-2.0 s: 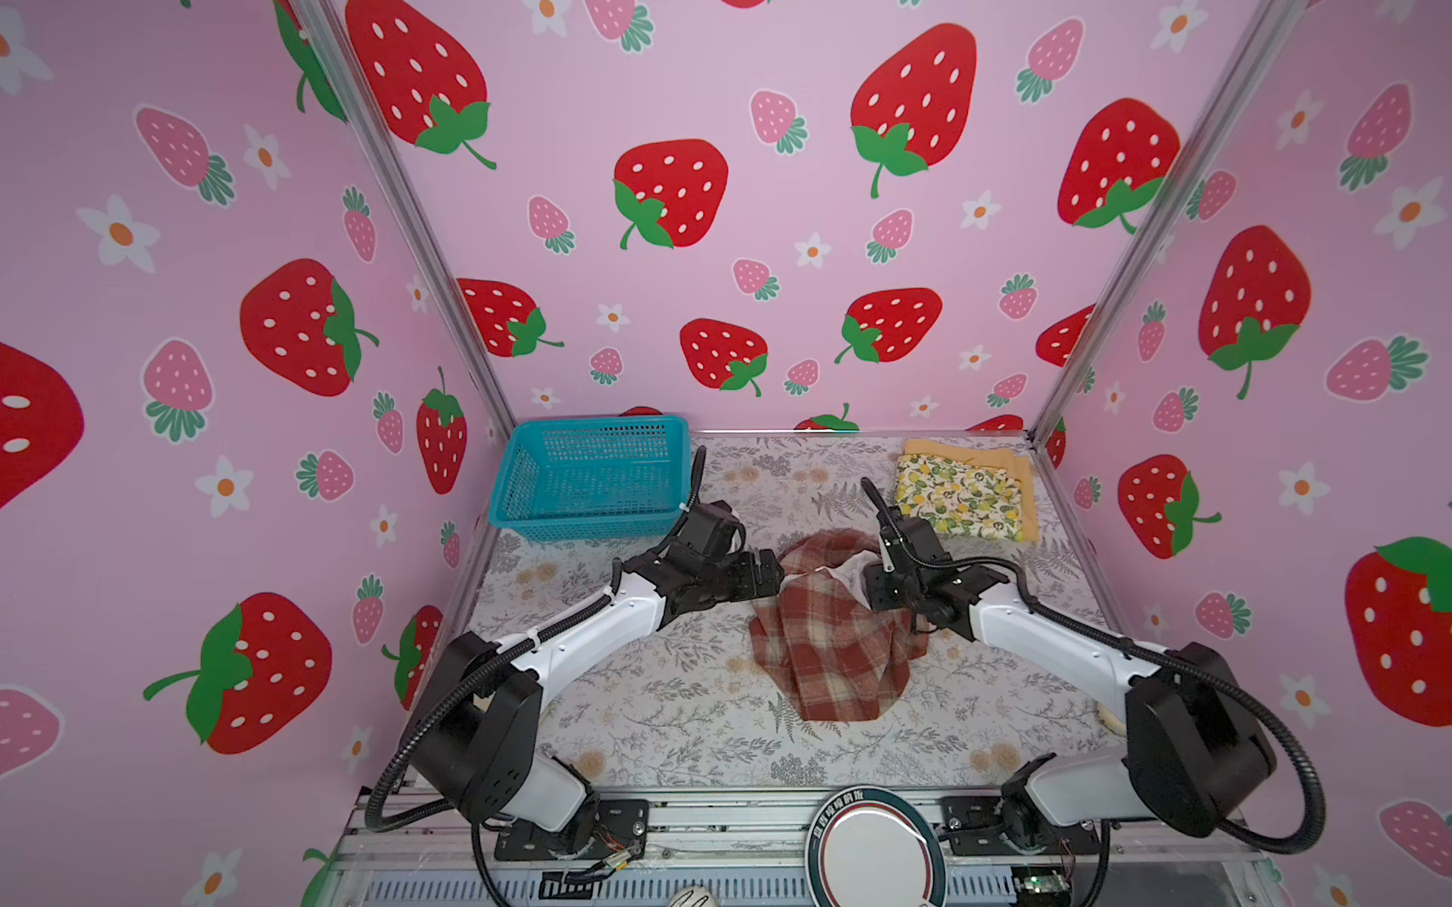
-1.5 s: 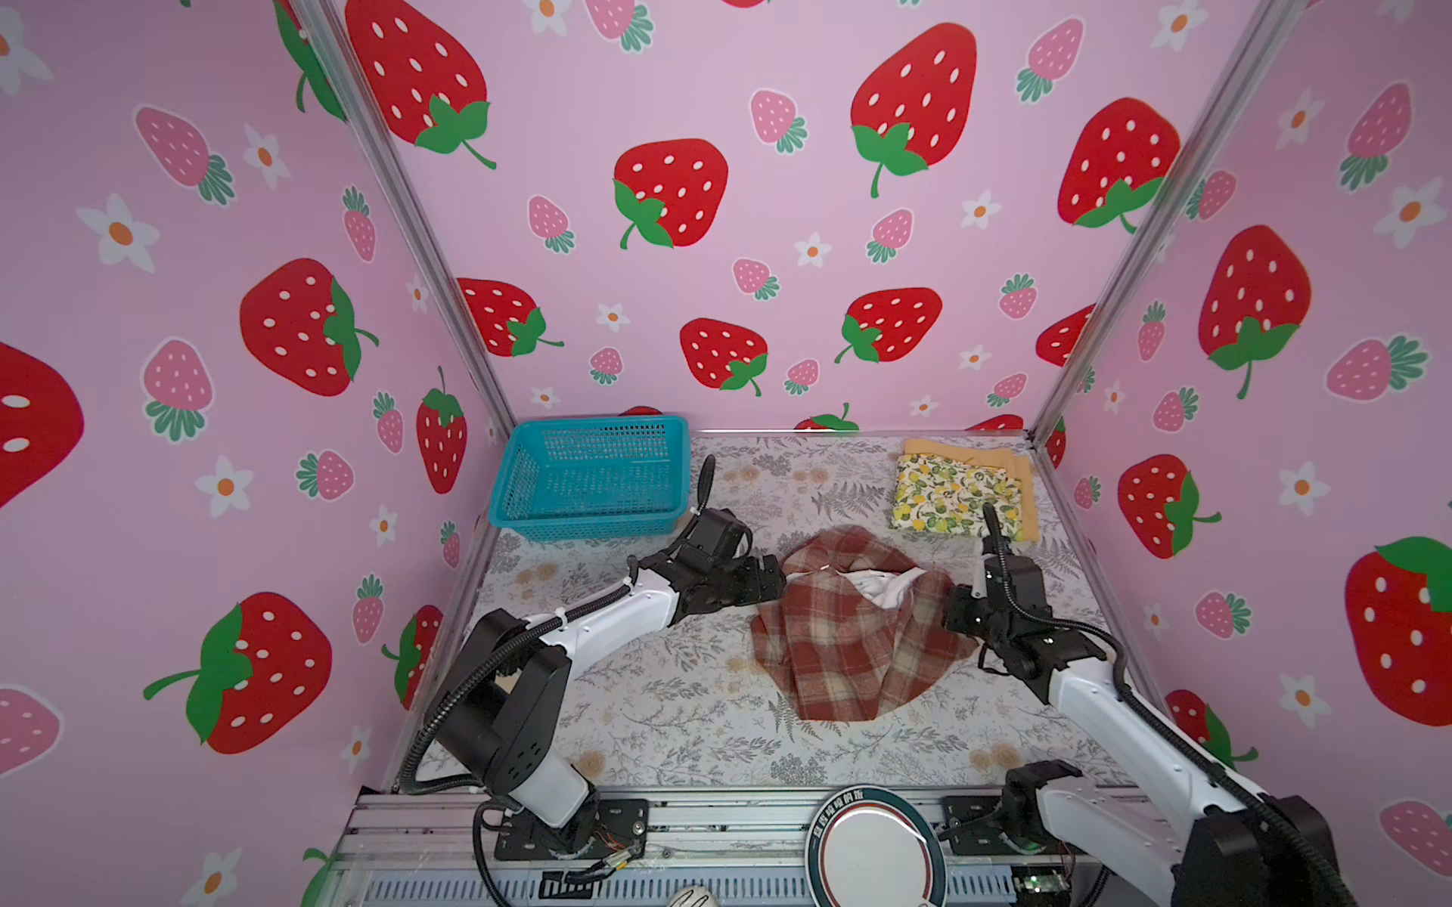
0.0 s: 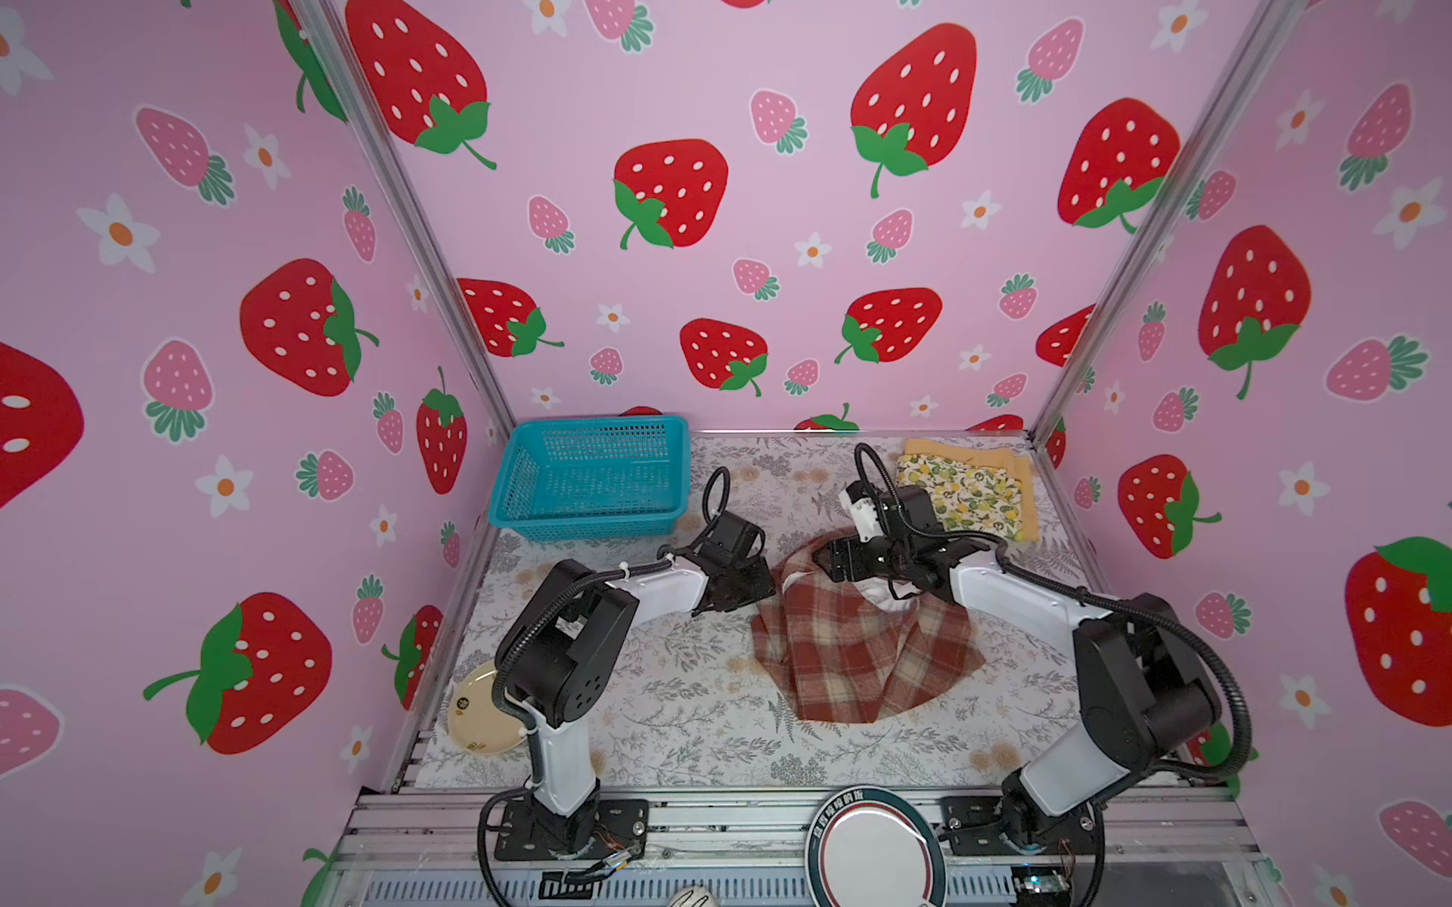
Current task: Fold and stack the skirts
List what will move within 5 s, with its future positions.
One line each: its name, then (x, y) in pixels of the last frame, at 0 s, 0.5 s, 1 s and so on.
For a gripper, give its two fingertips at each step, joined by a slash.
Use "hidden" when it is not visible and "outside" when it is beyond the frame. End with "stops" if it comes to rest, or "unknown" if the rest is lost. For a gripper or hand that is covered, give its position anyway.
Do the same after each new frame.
red plaid skirt: (862, 628) (862, 631) (846, 616) (824, 584) (815, 571) (817, 574) (819, 576) (819, 575) (819, 572) (819, 570) (810, 553)
robot's left gripper: (754, 587)/(777, 577) (762, 586)/(777, 579) (759, 573)/(759, 573) (724, 505)/(724, 504) (723, 488)/(723, 488) (764, 479)/(765, 478) (742, 477)/(776, 458) (708, 573)/(749, 549) (726, 613)/(764, 593) (743, 594)/(765, 582) (730, 545)/(731, 545)
robot's right gripper: (813, 554)/(845, 549) (808, 554)/(817, 552) (827, 528)/(830, 527) (902, 500)/(905, 500) (955, 531)/(966, 534) (930, 547)/(979, 558) (876, 601)/(922, 597) (839, 642)/(885, 627) (846, 646)/(896, 634) (853, 650)/(903, 639) (841, 636)/(891, 619)

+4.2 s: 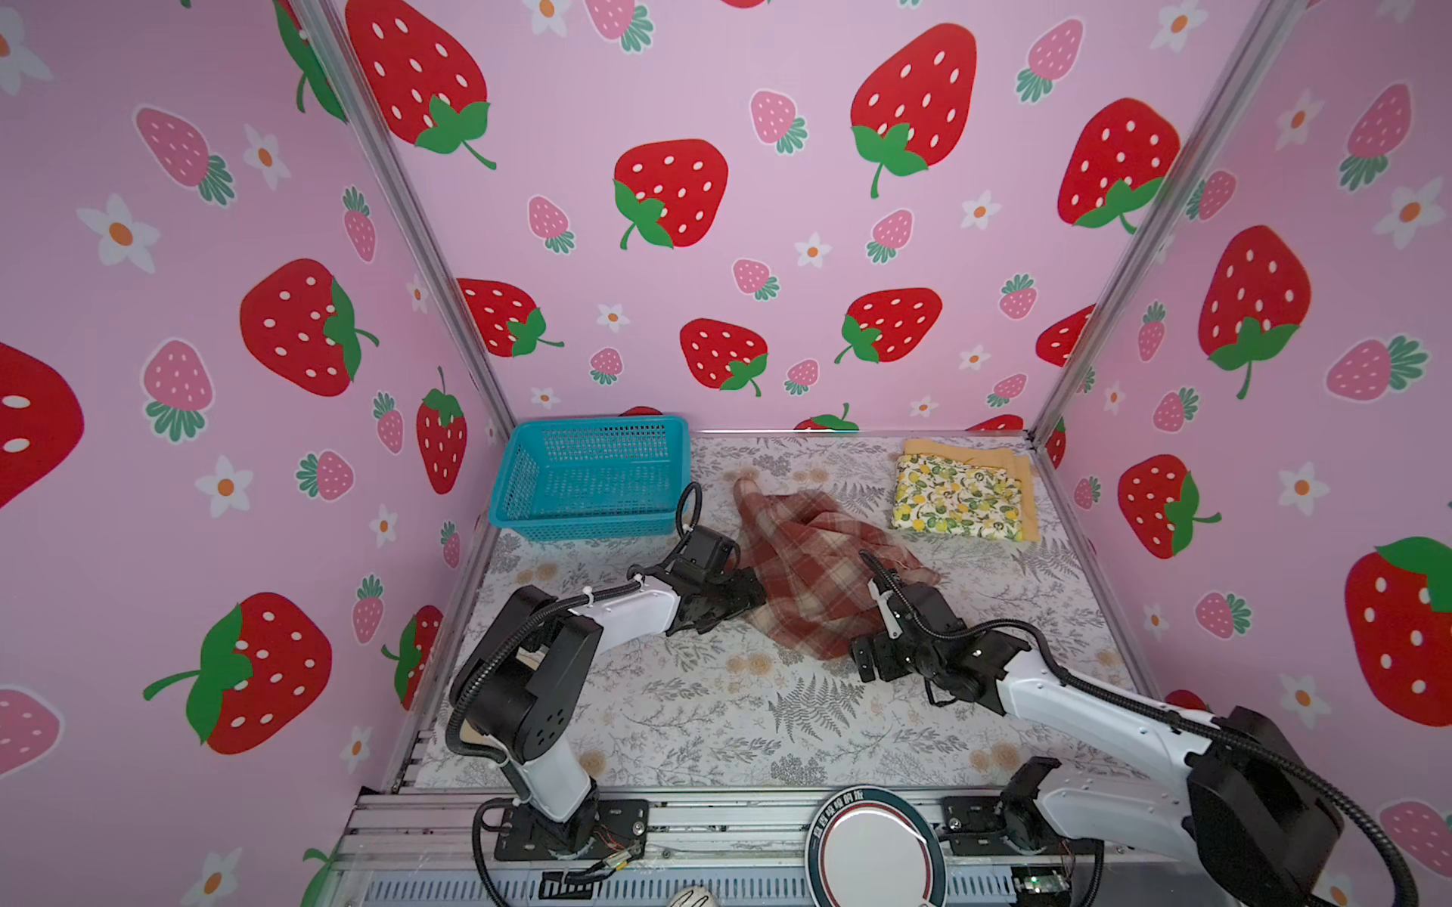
red plaid skirt: (819, 571) (819, 570) (801, 537) (799, 533) (796, 531) (794, 531) (794, 530) (791, 527) (789, 527) (788, 546) (786, 564)
robot's left gripper: (732, 606)/(768, 588) (750, 584)/(750, 584) (729, 503)/(731, 502) (724, 511)/(746, 501) (707, 525)/(729, 512) (703, 531)/(725, 518) (701, 532)/(722, 519) (698, 547)/(719, 534) (695, 554)/(716, 540) (684, 548)/(705, 534) (684, 567)/(704, 553)
robot's right gripper: (849, 645)/(898, 633) (854, 647)/(905, 636) (834, 636)/(883, 614) (812, 631)/(858, 602) (807, 627)/(847, 600) (814, 623)/(845, 604) (827, 609)/(844, 599) (829, 587)/(834, 585) (804, 519)/(808, 517) (815, 494)/(819, 493) (876, 573)/(881, 573)

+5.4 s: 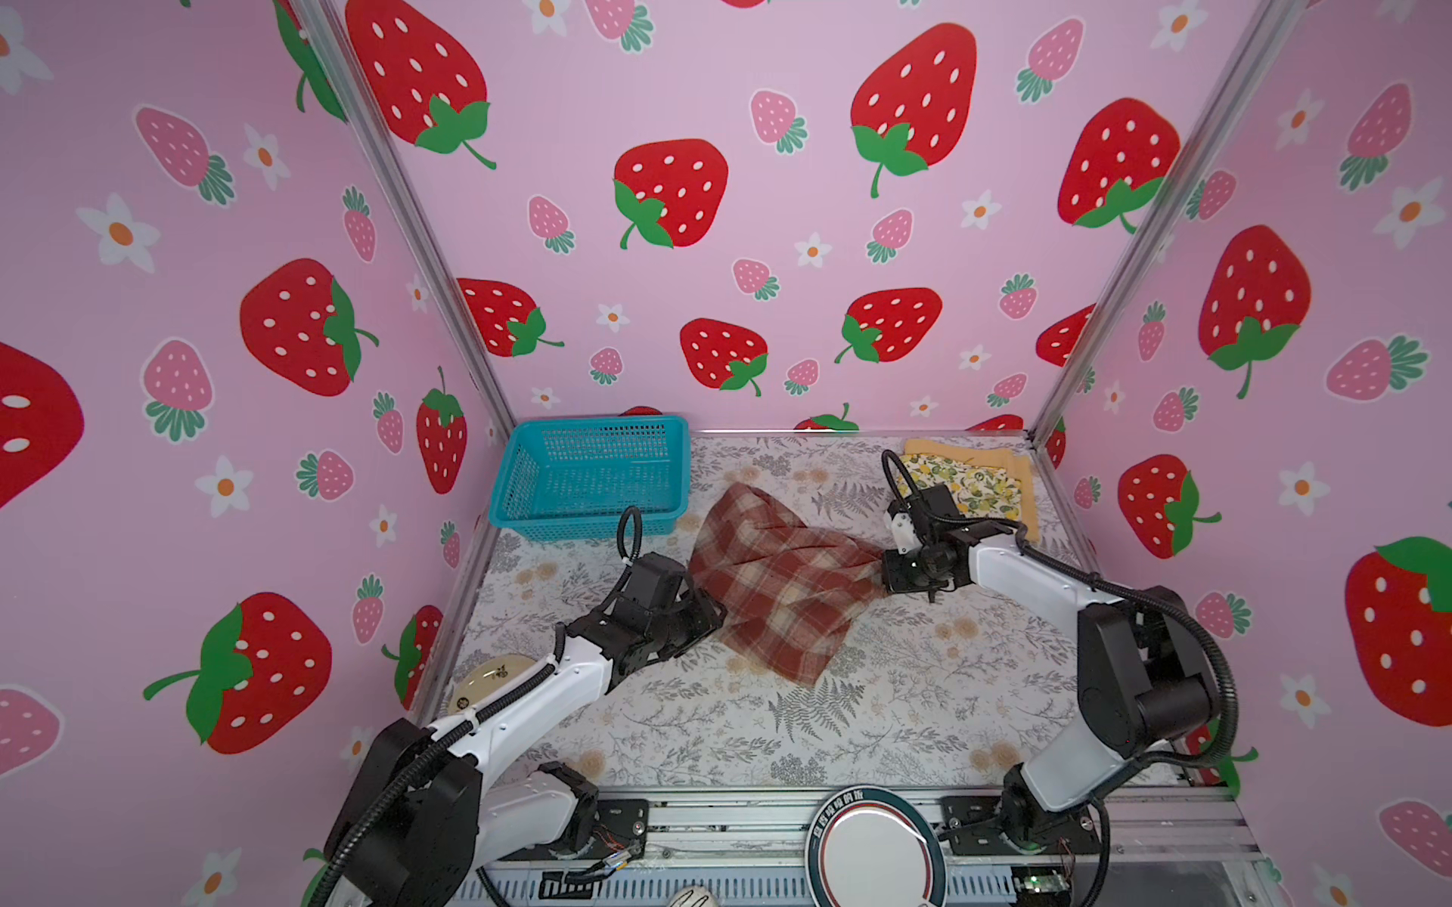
red plaid skirt: (785, 578) (785, 578) (785, 578) (785, 578) (785, 578) (783, 578) (794, 571) (799, 554) (789, 540) (776, 568) (781, 576)
robot's left gripper: (707, 619)/(727, 604) (730, 620)/(749, 598) (756, 623)/(771, 600) (743, 626)/(750, 609) (745, 619)/(748, 607) (729, 603)/(730, 603) (733, 530)/(733, 529) (722, 511)/(722, 510) (712, 442)/(712, 442) (735, 473)/(735, 472) (758, 479)/(758, 478)
robot's right gripper: (885, 576)/(889, 576) (886, 580)/(890, 580) (883, 577)/(887, 577) (882, 580)/(886, 580) (881, 581)/(886, 581) (882, 580)/(886, 580) (887, 564)/(891, 563) (901, 538)/(905, 538) (898, 533)/(905, 532) (874, 591)/(879, 591) (898, 596)/(915, 601)

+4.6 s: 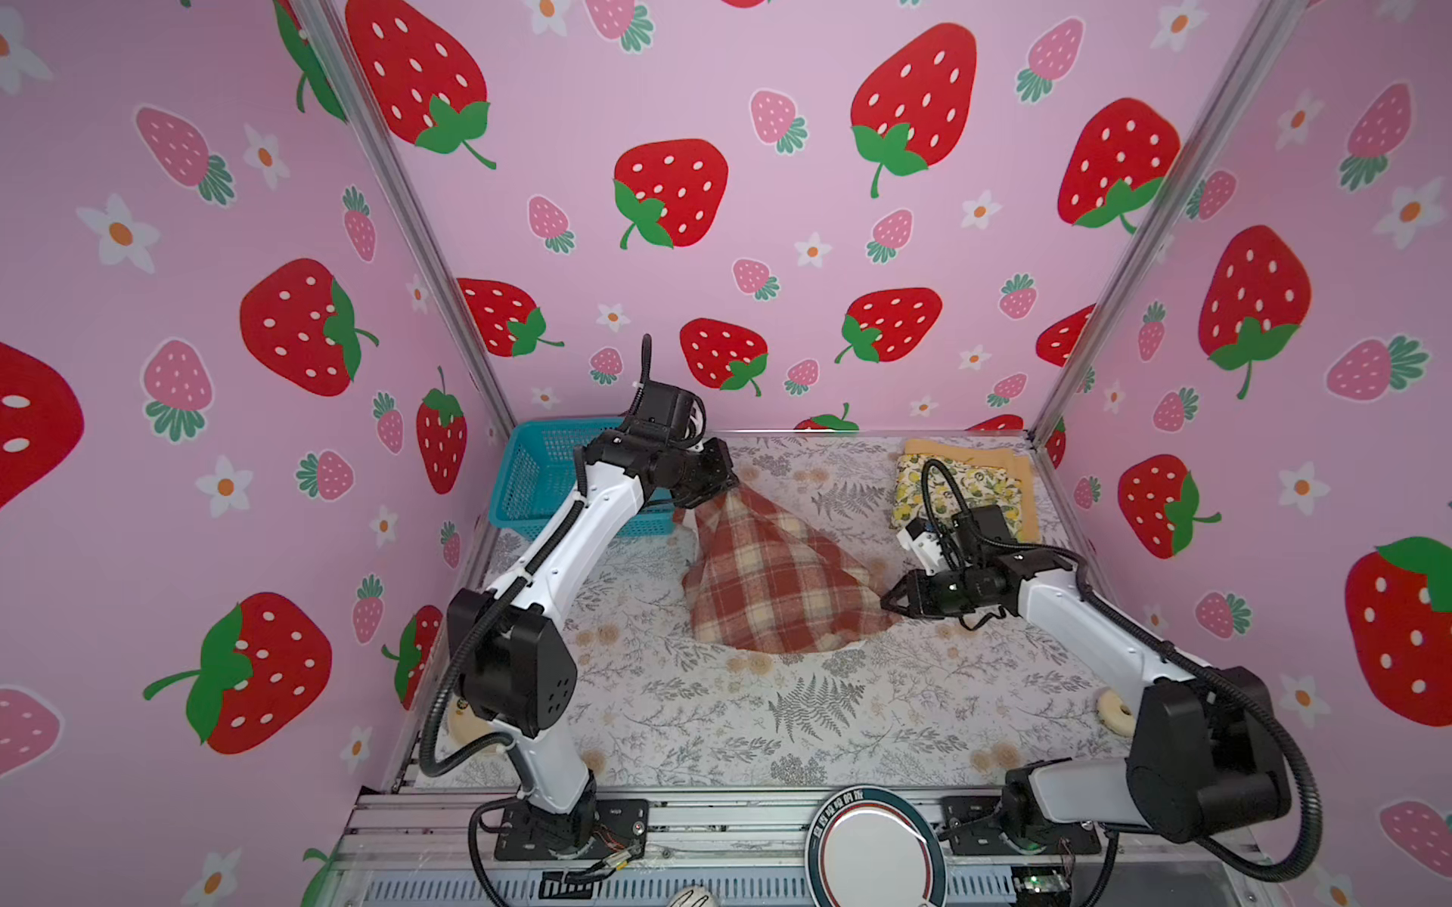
red plaid skirt: (774, 576) (783, 576) (780, 578) (780, 578) (780, 578) (779, 576) (776, 571) (781, 564) (783, 537) (783, 505) (828, 463)
robot's left gripper: (739, 479)/(739, 478) (760, 480)/(761, 479) (762, 485)/(762, 484) (761, 484)/(762, 484) (759, 483)/(760, 483) (757, 481)/(758, 481) (756, 468)/(756, 468) (746, 461)/(747, 460) (740, 417)/(741, 417) (717, 380)/(718, 380) (747, 356)/(747, 356)
robot's right gripper: (883, 602)/(888, 603) (897, 592)/(922, 598) (869, 586)/(915, 582) (869, 595)/(903, 589) (875, 597)/(900, 593) (879, 603)/(896, 600) (882, 602)/(892, 600) (882, 593)/(887, 592) (883, 544)/(887, 542) (897, 508)/(901, 506) (933, 414)/(937, 414)

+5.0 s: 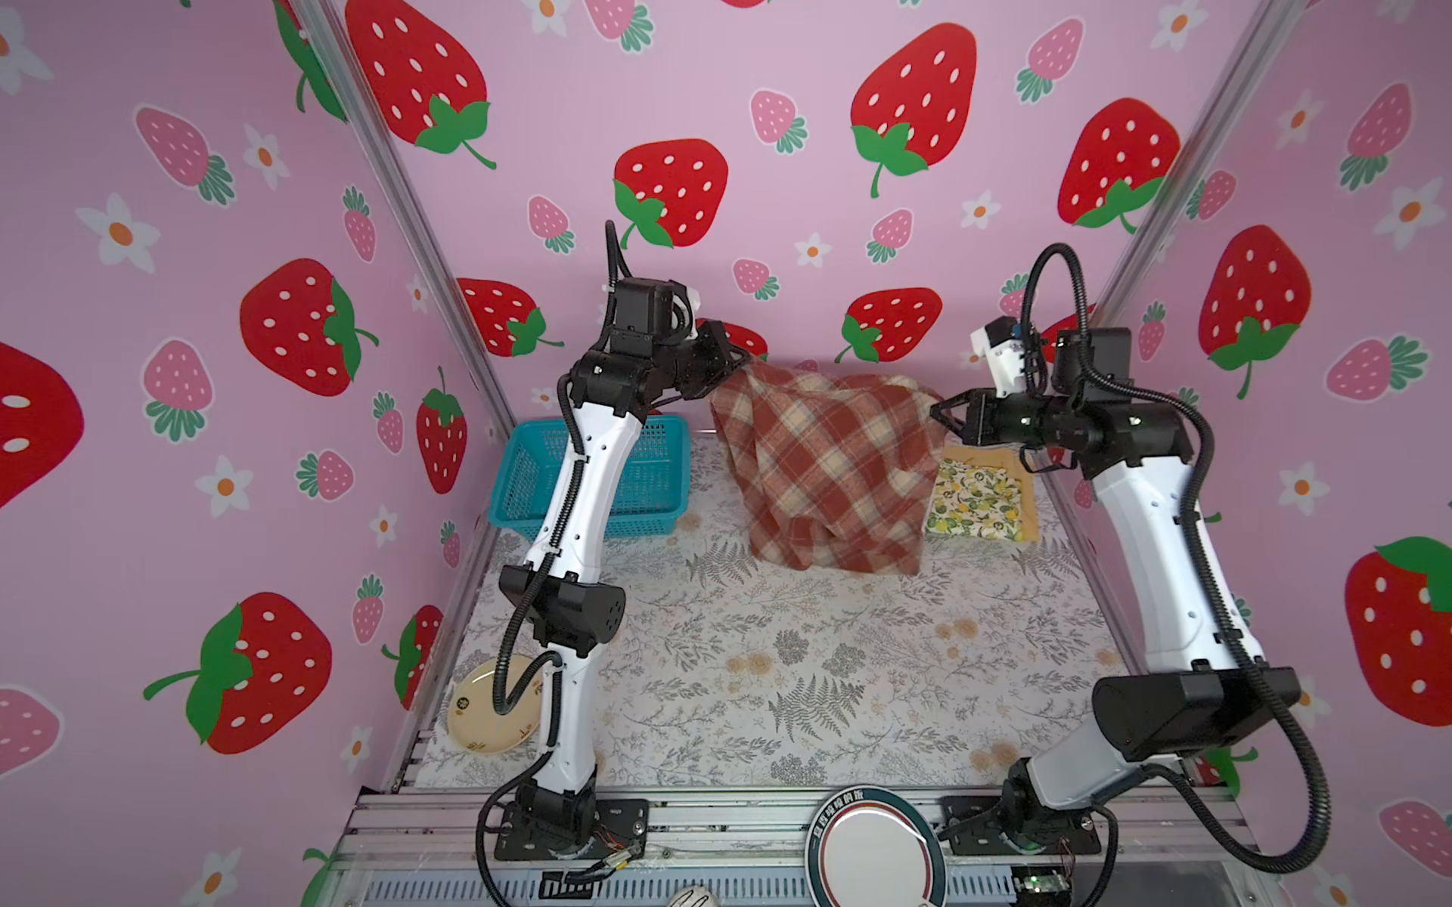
red plaid skirt: (828, 463) (768, 463) (749, 484) (740, 510) (734, 527) (728, 528) (728, 527) (776, 493) (855, 438) (835, 490) (824, 495)
robot's left gripper: (747, 356)/(747, 356) (692, 343)/(693, 343) (774, 399)/(775, 399) (760, 394)/(760, 394) (745, 401)/(746, 400) (733, 396)/(734, 396) (730, 393)/(731, 393) (730, 390)/(731, 390) (742, 347)/(743, 347) (711, 334)/(712, 334) (720, 362)/(721, 362)
robot's right gripper: (933, 414)/(937, 414) (954, 412)/(962, 410) (911, 426)/(928, 420) (827, 552)/(864, 525) (798, 552)/(837, 514) (794, 585)/(830, 543) (807, 555)/(808, 555) (818, 542)/(820, 540) (964, 370)/(966, 370) (935, 447)/(937, 446) (946, 438)/(948, 437)

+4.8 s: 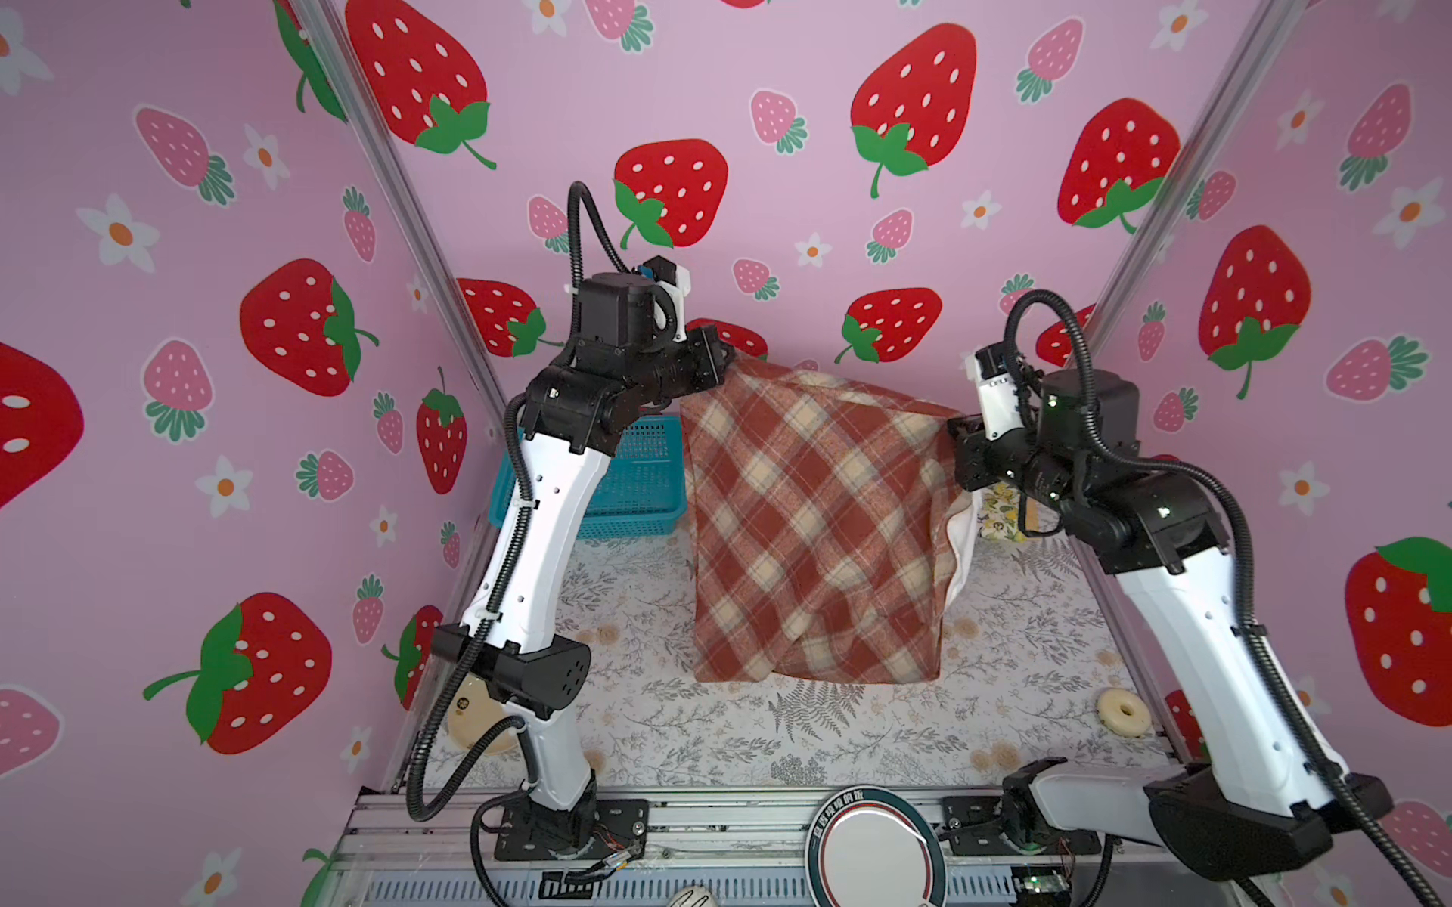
red plaid skirt: (824, 522) (825, 455) (782, 553) (786, 522) (788, 529) (783, 558) (759, 590) (740, 617) (740, 621) (740, 624) (750, 617)
robot's left gripper: (728, 353)/(729, 352) (716, 357)/(717, 357) (686, 527)/(686, 527) (724, 437)/(725, 437) (727, 368)/(728, 368) (690, 561)/(691, 561) (650, 627)/(651, 627) (614, 658)/(628, 649) (597, 675)/(641, 640) (630, 650)/(672, 619) (665, 648)/(707, 622)
robot's right gripper: (954, 428)/(956, 428) (955, 433)/(957, 432) (872, 616)/(873, 615) (887, 520)/(888, 520) (939, 413)/(941, 413) (876, 611)/(877, 611) (838, 657)/(847, 655) (834, 582)/(873, 577) (840, 587)/(877, 589) (837, 584)/(870, 592) (853, 563)/(854, 563)

